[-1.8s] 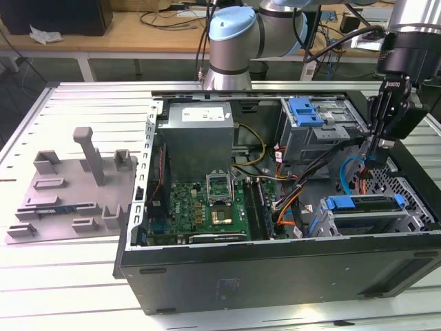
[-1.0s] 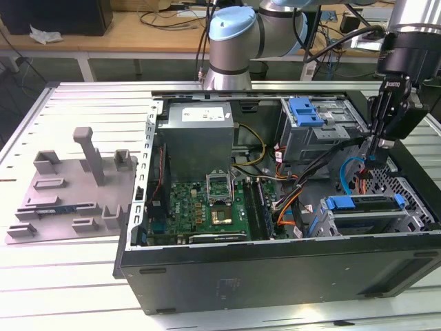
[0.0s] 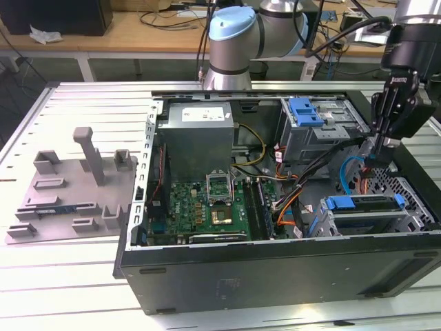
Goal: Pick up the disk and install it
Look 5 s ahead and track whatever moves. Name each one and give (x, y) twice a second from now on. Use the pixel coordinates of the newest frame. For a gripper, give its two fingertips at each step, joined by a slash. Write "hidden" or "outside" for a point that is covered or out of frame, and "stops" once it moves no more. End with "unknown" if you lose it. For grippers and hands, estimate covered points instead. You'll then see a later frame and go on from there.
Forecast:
black SATA power connector: (374, 168) (378, 170) (379, 172) (380, 174) (381, 178) (383, 180) (385, 181) (384, 181) (381, 179) (377, 177) (376, 178)
gripper: (379, 160)/(381, 161) (382, 163)/(384, 164) (381, 166)/(383, 168) (381, 169)/(382, 171) (383, 172)/(385, 174) (387, 175)/(389, 177) (387, 176)/(389, 178) (387, 176)/(389, 178) (381, 173)/(383, 175) stops

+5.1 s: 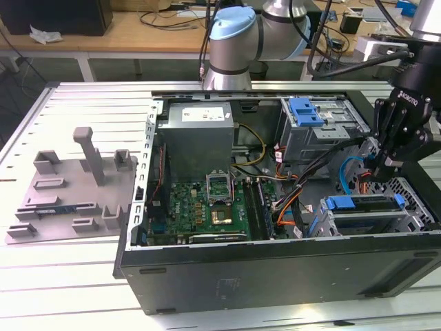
black SATA power connector: (376, 178) (379, 181) (381, 184) (382, 186) (382, 185) (381, 185) (382, 187) stops
gripper: (378, 173)/(380, 175) (379, 175)/(381, 177) (383, 180)/(385, 183) (384, 182)/(386, 185) (382, 180)/(384, 183) (381, 180)/(384, 183) (384, 184)/(386, 187) stops

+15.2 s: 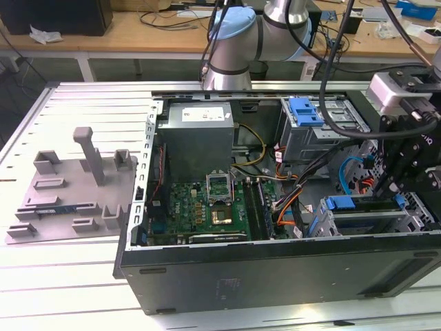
gripper: (380, 189)/(382, 193) (379, 190)/(382, 194) (379, 191)/(381, 195) (378, 192)/(380, 196) (377, 193)/(380, 197) (376, 191)/(381, 198) (380, 183)/(387, 194) (387, 172)/(395, 184) stops

